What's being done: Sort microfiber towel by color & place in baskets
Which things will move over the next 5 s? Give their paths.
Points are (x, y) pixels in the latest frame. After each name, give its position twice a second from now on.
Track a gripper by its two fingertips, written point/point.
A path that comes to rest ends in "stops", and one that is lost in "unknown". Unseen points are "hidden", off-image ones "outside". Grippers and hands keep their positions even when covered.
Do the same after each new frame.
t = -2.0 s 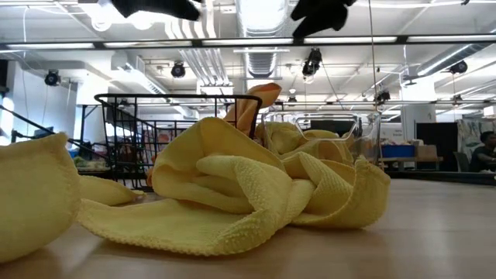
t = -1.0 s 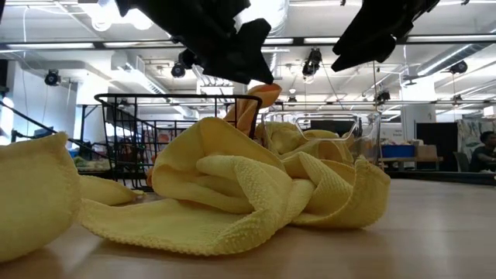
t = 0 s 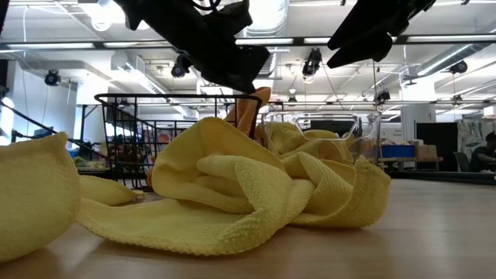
orange microfiber towel: (220, 142) (200, 143) (191, 148) (188, 156) stops
robot's left gripper: (250, 90)/(251, 90) (181, 101)/(181, 101) (155, 104)/(160, 107) (132, 89)/(137, 89) (129, 57)/(127, 43) outside outside outside outside outside outside
robot's right gripper: (330, 47)/(330, 64) (327, 50)/(328, 66) (326, 52)/(328, 70) (354, 56)/(358, 87) outside/(350, 28) outside/(375, 36) outside/(391, 30) outside/(413, 39) outside/(428, 48) (491, 32)/(438, 64) (493, 38)/(437, 67)

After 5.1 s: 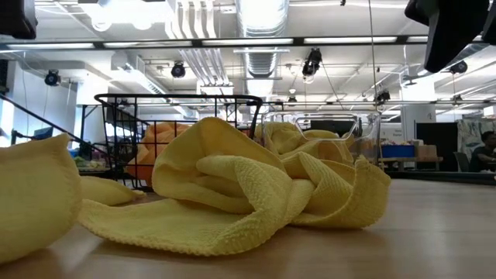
yellow microfiber towel: (42, 195) (50, 184) (75, 90) (128, 50) (209, 61) (266, 58) (302, 65) (306, 89) (309, 112) (312, 126) (312, 128)
robot's left gripper: outside outside outside outside outside outside outside (202, 4)/outside (200, 6)/outside (197, 9)/outside (196, 11)/outside
robot's right gripper: (486, 43)/(433, 70) (483, 36)/(430, 69) outside/(345, 19) outside outside outside outside (306, 62)/(306, 62) (304, 110)/(305, 110) (315, 86)/(321, 88) (289, 54)/(292, 59)

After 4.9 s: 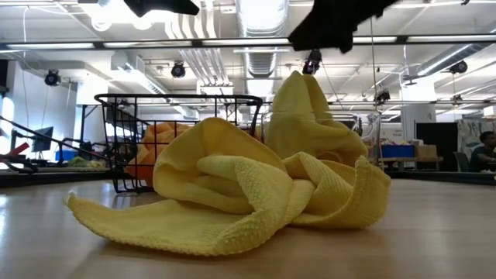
yellow microfiber towel: (239, 192) (239, 192) (239, 192) (239, 192) (239, 192) (239, 192) (239, 192) (242, 192) (243, 143) (243, 82) (251, 43)
robot's left gripper: (196, 11)/outside (197, 16)/(198, 2) (195, 13)/outside (210, 37)/(200, 17) (208, 58)/(199, 31) (230, 98)/(214, 89) (237, 148)/(227, 168) (242, 173)/(239, 198) (233, 192)/(233, 209) (238, 97)/(238, 97) outside
robot's right gripper: (291, 41)/(296, 48) (304, 110)/(304, 110) (306, 92)/(307, 92) (311, 60)/(312, 62) (313, 16)/(319, 34) outside outside outside/(426, 29) outside/(409, 5) outside/(365, 26) outside/(288, 5)

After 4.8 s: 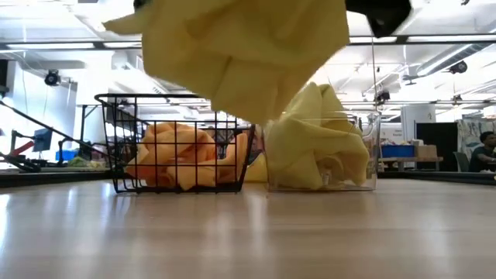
yellow microfiber towel: (315, 133) (315, 133) (315, 133) (314, 134) (313, 141) stops
yellow microfiber towel: (243, 45) (261, 40) (280, 35) (301, 86) (312, 131) stops
robot's left gripper: outside outside outside outside outside outside outside (167, 2)/outside (168, 9)/(167, 5) (166, 14)/(165, 10) (168, 10)/(169, 3)
robot's right gripper: outside/(320, 5) outside/(244, 8) (269, 2)/(269, 3) (295, 90)/(295, 90) (300, 137)/(300, 137) (297, 135)/(302, 136) (303, 107)/(310, 112) (286, 127)/(287, 127) (291, 100)/(291, 100) (323, 64)/(324, 66) outside

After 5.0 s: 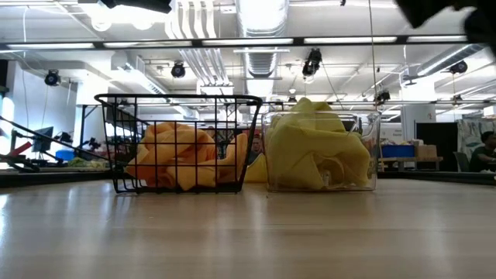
orange microfiber towel: hidden hidden (491, 158) (443, 81) (360, 44) (268, 60) (277, 40) (236, 39) (208, 37) (199, 89) (208, 125)
robot's left gripper: (168, 10)/(169, 3) (168, 10)/(169, 3) (169, 10)/(169, 2) outside outside outside outside outside outside (198, 41)/(198, 41) (205, 96)/(205, 96)
robot's right gripper: outside outside outside outside outside outside outside outside (250, 3)/(256, 14) (260, 15)/(266, 24) (265, 22)/(271, 31)

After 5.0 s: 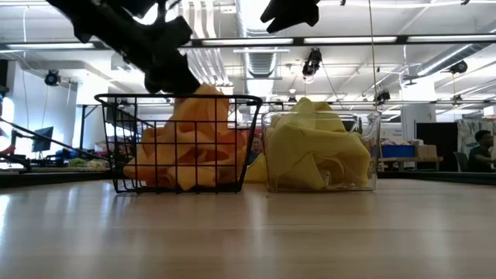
orange microfiber towel: (188, 157) (188, 157) (188, 157) (188, 157) (188, 157) (188, 157) (192, 158) (196, 159) stops
orange microfiber towel: (208, 125) (211, 127) (213, 128) (214, 127) (214, 127) (214, 127) (220, 126) (226, 125) (229, 125) stops
black wire basket: (179, 143) (179, 143) (179, 143) (179, 143) (179, 143) (179, 143) (184, 142) (189, 142) stops
robot's left gripper: (205, 96)/(205, 96) (193, 101)/(196, 98) (172, 90)/(177, 80) (165, 70)/(159, 61) (192, 39)/(186, 36) (213, 66)/(212, 67) (186, 116)/(185, 119) (180, 153)/(179, 155) (180, 158)/(179, 161) (179, 158)/(179, 161) (175, 164)/(176, 165)
robot's right gripper: (265, 22)/(271, 31) (278, 38)/(283, 46) (288, 65)/(293, 71) (295, 88)/(298, 90) (281, 81)/(284, 85) (283, 85)/(283, 90) (288, 56)/(287, 65) stops

